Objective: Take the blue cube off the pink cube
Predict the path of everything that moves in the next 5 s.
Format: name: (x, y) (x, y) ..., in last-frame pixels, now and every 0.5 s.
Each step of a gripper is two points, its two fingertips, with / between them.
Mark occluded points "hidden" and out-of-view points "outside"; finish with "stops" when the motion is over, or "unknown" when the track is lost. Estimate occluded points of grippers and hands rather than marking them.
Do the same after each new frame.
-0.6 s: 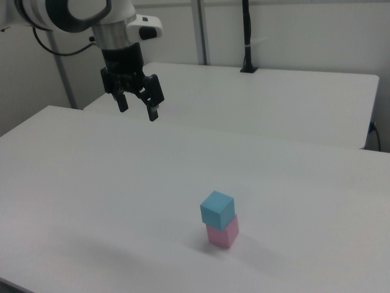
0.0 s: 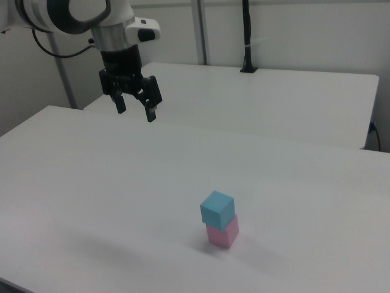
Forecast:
blue cube: (218, 210) (218, 210) (218, 210) (218, 210) (218, 210) (218, 210) (215, 209) (196, 200) (152, 181) (109, 161) (92, 159)
gripper: (153, 120)/(125, 113) (152, 120)/(125, 113) (163, 125)/(132, 123) (199, 153)/(164, 153) (224, 185)/(192, 181) (229, 202)/(199, 194) (232, 211)/(205, 204) (208, 195)/(191, 190) (136, 149)/(122, 145) (100, 145)/(91, 140) (102, 166)/(92, 162)

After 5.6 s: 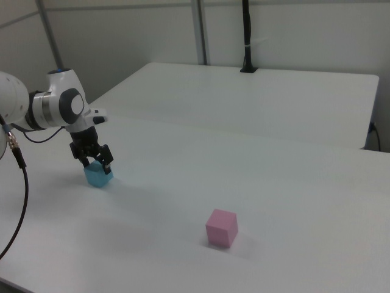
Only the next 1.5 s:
gripper: (108, 173)/(91, 170) (109, 158)/(91, 155) (108, 124)/(90, 119) (150, 117)/(124, 111)

